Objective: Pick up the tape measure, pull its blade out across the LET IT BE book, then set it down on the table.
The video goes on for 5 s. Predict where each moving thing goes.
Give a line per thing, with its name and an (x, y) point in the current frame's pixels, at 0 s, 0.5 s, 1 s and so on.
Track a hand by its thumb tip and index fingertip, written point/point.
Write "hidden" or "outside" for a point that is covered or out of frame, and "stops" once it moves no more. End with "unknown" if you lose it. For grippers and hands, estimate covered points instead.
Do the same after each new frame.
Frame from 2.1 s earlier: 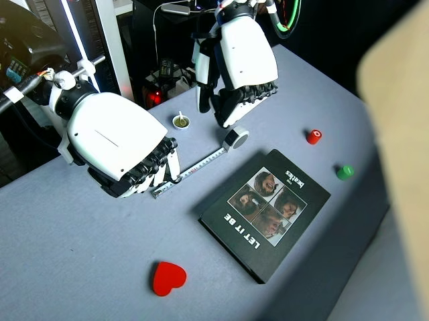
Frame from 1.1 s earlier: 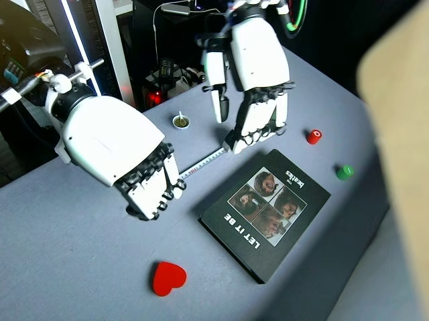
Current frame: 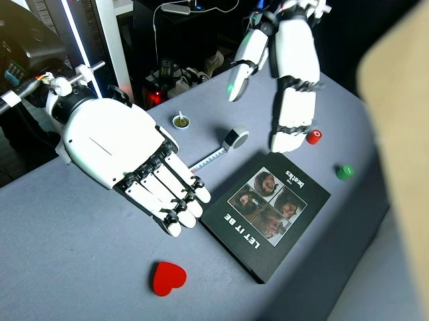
right robot hand: (232, 99)/(275, 150) (233, 101)/(269, 145) (235, 103)/(266, 144) (240, 107)/(259, 144) (240, 109)/(261, 147) (243, 110)/(266, 148) (245, 111)/(271, 149) (238, 113)/(262, 148) (230, 115)/(256, 148) (232, 118)/(255, 147) (229, 121)/(252, 149)

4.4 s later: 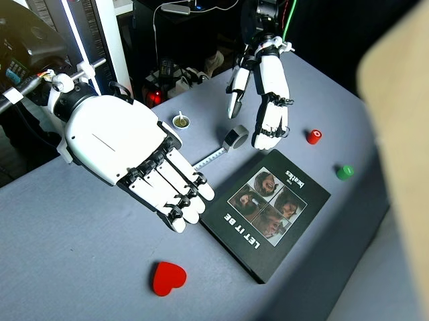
grey tape measure: (235, 138) (235, 138) (235, 138) (234, 138) (233, 138) (228, 134) (237, 130) (268, 128) (300, 126) (307, 126) (311, 127)
left robot hand: (180, 147)/(212, 198) (180, 147)/(212, 197) (180, 146)/(213, 196) (181, 145)/(213, 195) (181, 145)/(214, 194) (185, 142)/(219, 188) (202, 141)/(235, 183) (236, 146)/(264, 183) (269, 150)/(292, 184) (276, 165)/(296, 193) (277, 176)/(295, 197)
right robot hand: (232, 117)/(256, 146) (230, 120)/(253, 149) (228, 123)/(249, 151) (226, 126)/(245, 153) (225, 130)/(240, 155) (220, 132)/(230, 150) (227, 132)/(236, 145) (258, 128)/(268, 145) (288, 125)/(300, 145) (295, 126)/(307, 147) (298, 127)/(311, 149)

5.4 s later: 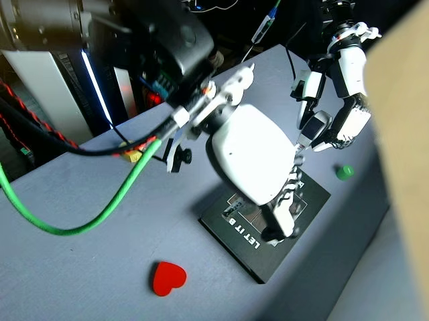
left robot hand: (273, 179)/(285, 194) (271, 179)/(280, 190) (269, 179)/(278, 189) (269, 179)/(278, 189) (261, 185)/(270, 194) (253, 191)/(262, 200) (243, 198)/(251, 207) (223, 211)/(231, 220) (205, 229)/(214, 238) (195, 240)/(205, 251) (178, 257)/(190, 268)

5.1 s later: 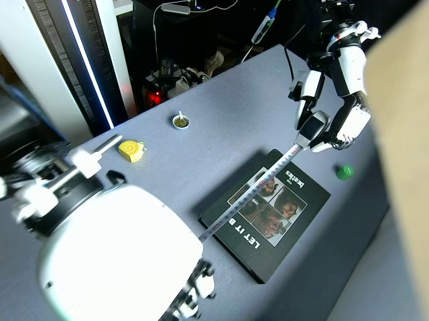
left robot hand: (174, 261)/(186, 272) (169, 261)/(185, 278) (164, 262)/(183, 284) (164, 251)/(189, 282) (186, 195)/(223, 246) (203, 150)/(249, 217) (200, 146)/(245, 209) (198, 144)/(243, 205) stops
right robot hand: (299, 128)/(314, 150) (298, 128)/(312, 150) (297, 128)/(311, 149) (297, 127)/(310, 148) (300, 125)/(311, 145) (303, 125)/(313, 143) (304, 129)/(314, 147) stops

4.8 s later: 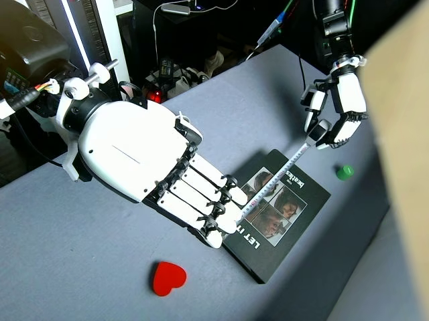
grey tape measure: (318, 132) (315, 129) (305, 125) (277, 119) (269, 121) (269, 128) (271, 136) (272, 140) stops
left robot hand: (198, 142)/(245, 203) (198, 142)/(244, 202) (197, 142)/(243, 202) (197, 142)/(243, 202) (197, 142)/(243, 202) (197, 142)/(242, 201) (197, 142)/(242, 201) (194, 145)/(229, 192) (188, 150)/(209, 176) (187, 149)/(203, 168) (188, 147)/(200, 161)
right robot hand: (308, 130)/(318, 146) (305, 127)/(315, 145) (296, 122)/(305, 141) (268, 116)/(276, 135) (260, 118)/(268, 136) (264, 117)/(281, 141) (269, 116)/(298, 147) (277, 119)/(307, 147) (287, 125)/(310, 141) (260, 127)/(279, 137) (224, 129)/(240, 132)

